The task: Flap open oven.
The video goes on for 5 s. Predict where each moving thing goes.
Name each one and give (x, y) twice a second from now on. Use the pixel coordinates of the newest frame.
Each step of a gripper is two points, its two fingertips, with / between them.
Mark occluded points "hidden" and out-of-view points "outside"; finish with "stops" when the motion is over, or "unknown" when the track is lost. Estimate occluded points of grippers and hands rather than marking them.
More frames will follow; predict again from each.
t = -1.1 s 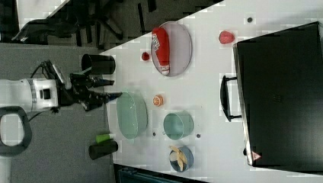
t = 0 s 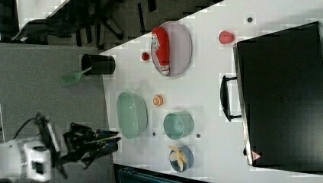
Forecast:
oven door with black handle: (236, 98) (236, 98) (236, 98) (236, 98) (236, 98) (236, 98) (234, 97) (230, 97) stops
robot gripper: (119, 132)/(121, 139) (150, 126)/(154, 131) (188, 108)/(193, 111) (214, 102)/(217, 104) (228, 98)/(231, 99) (231, 98)/(234, 99) (228, 98)/(230, 100) (221, 100)/(222, 102) (214, 101)/(215, 103) (210, 101)/(212, 103) (172, 96)/(174, 99)

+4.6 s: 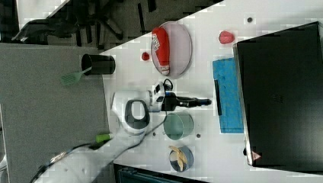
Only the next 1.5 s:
robot gripper: (209, 101)/(211, 103) (157, 94)/(159, 97) (127, 95)/(129, 99) (114, 103)/(116, 108)

